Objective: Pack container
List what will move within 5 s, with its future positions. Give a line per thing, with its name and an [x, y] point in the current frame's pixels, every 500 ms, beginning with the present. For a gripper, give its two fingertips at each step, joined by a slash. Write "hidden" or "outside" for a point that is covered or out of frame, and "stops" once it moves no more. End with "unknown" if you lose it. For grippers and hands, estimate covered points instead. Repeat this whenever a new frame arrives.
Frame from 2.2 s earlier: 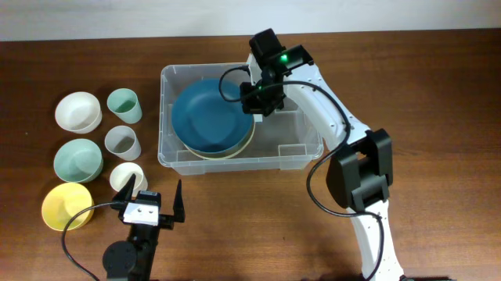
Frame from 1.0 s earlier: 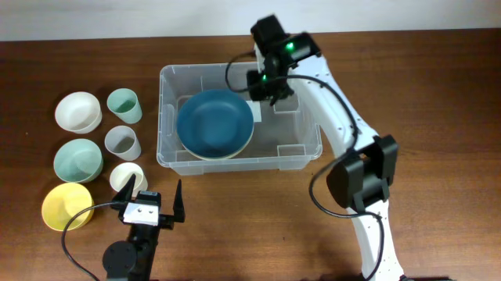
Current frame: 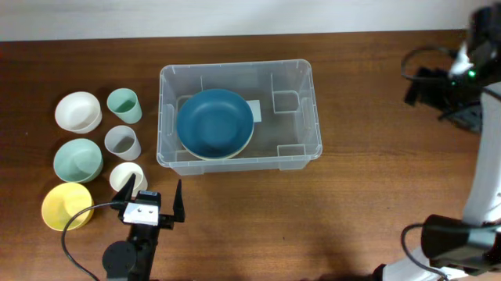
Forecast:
robot's left gripper: [136, 173]/[180, 180] [136, 173]/[180, 180] [136, 173]/[180, 180] [142, 168]/[187, 181] [98, 128]/[153, 137] [18, 150]/[72, 127] [38, 149]/[77, 121] [30, 228]/[35, 185] [47, 252]/[46, 212] [50, 232]/[57, 193] [56, 246]/[64, 206]
robot's right gripper: [408, 103]/[452, 123] [432, 132]/[468, 159] [437, 131]/[472, 159] stops

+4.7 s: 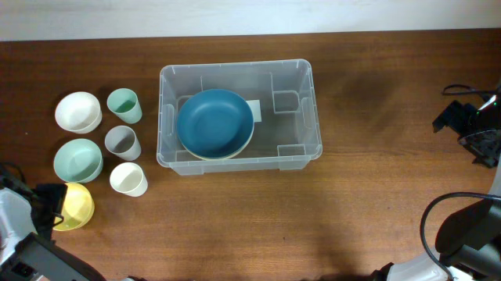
yellow bowl: [68, 207] [68, 207] [68, 207] [68, 205] [63, 202] [62, 164] [156, 85] [284, 89] [281, 105] [279, 111] [278, 116]
robot's left gripper: [49, 237]/[58, 197] [54, 245]/[62, 206] [62, 248]/[71, 211] [66, 233]/[67, 225] [60, 228]/[60, 227] [43, 190]/[44, 190] [163, 71]/[163, 71] [265, 85]/[267, 84] [261, 104]/[264, 103] [260, 114]/[266, 113] [259, 111]/[274, 109]

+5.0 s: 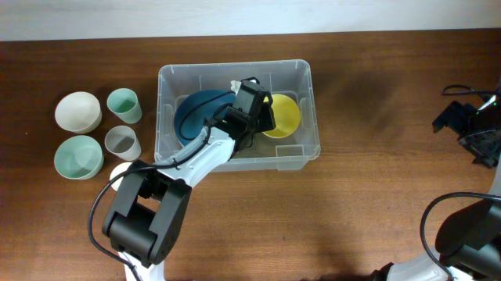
yellow bowl: [278, 116] [275, 121] [276, 120] [276, 120] [276, 118] [274, 110] [274, 106] stops
robot's left gripper: [259, 111]/[274, 109] [261, 98]/[278, 95] [264, 105]/[266, 105] [287, 121]/[287, 121] [288, 140]/[288, 140] [285, 136]/[285, 136] [282, 124]/[283, 125] [276, 96]/[283, 98] [91, 80]/[136, 66] [38, 159]/[62, 123] [67, 181]/[83, 147]

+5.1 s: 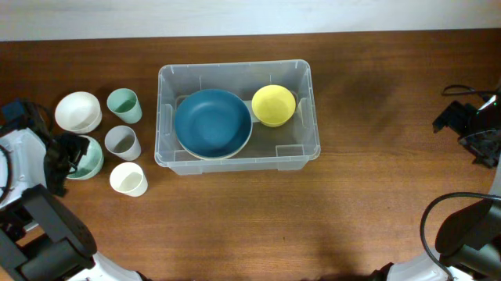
mint green bowl: [79, 158] [79, 158] [79, 158] [66, 157] [33, 151] [160, 74] [274, 85] [275, 92] [274, 101] stops
robot's left gripper: [67, 185]/[82, 151] [70, 191]/[83, 160] [77, 193]/[87, 169] [82, 179]/[82, 179] [27, 170]/[27, 170] [192, 57]/[192, 57] [257, 86]/[257, 86] [258, 90]/[258, 90] [253, 93]/[262, 92] [214, 59]/[245, 55] [46, 109]/[70, 78]

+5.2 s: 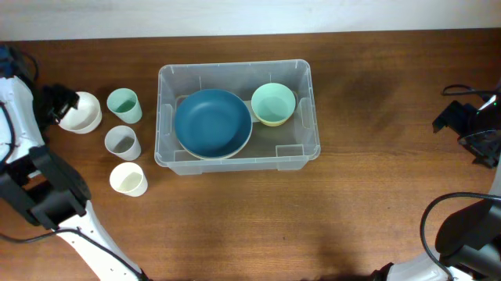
white bowl: [78, 112] [78, 112] [88, 82] [98, 51] [142, 35] [285, 75] [278, 94] [275, 99] stops
robot's left gripper: [53, 134]/[74, 104] [65, 148]/[84, 119] [75, 134]/[75, 133] [7, 128]/[7, 128] [165, 30]/[165, 30] [270, 66]/[270, 66] [263, 90]/[263, 90] [251, 91]/[270, 90] [199, 60]/[240, 55] [100, 69]/[137, 48] [56, 130]/[97, 100]

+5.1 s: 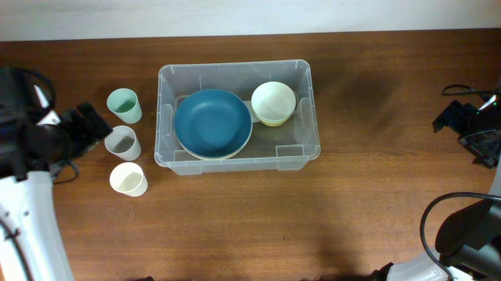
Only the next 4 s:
cream cup: [128, 180] [128, 180] [128, 180] [128, 180] [128, 183] [112, 163] [116, 125] [188, 122] [260, 119]
robot's left gripper: [64, 137]/[102, 107] [100, 171]/[127, 142] [99, 201]/[123, 170] [109, 201]/[127, 178] [122, 191]/[122, 191] [97, 167]/[97, 167] [148, 73]/[149, 73] [268, 88]/[269, 88] [271, 109]/[271, 109]

